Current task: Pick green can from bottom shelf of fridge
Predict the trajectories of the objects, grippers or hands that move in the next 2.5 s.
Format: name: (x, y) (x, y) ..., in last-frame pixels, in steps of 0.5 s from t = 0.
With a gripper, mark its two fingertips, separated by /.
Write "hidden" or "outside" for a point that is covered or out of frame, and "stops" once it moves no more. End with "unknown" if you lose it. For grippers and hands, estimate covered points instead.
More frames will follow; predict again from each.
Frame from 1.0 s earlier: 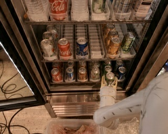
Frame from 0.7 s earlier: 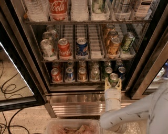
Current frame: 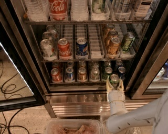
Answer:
green soda can: (114, 82) (114, 83) (113, 84) (111, 85) (111, 87) (111, 89)
robot gripper with yellow fingers: (108, 78)/(120, 79) (108, 79)/(120, 80) (108, 82)/(120, 81) (106, 83)/(118, 81) (106, 85)/(118, 83) (106, 87)/(118, 85)

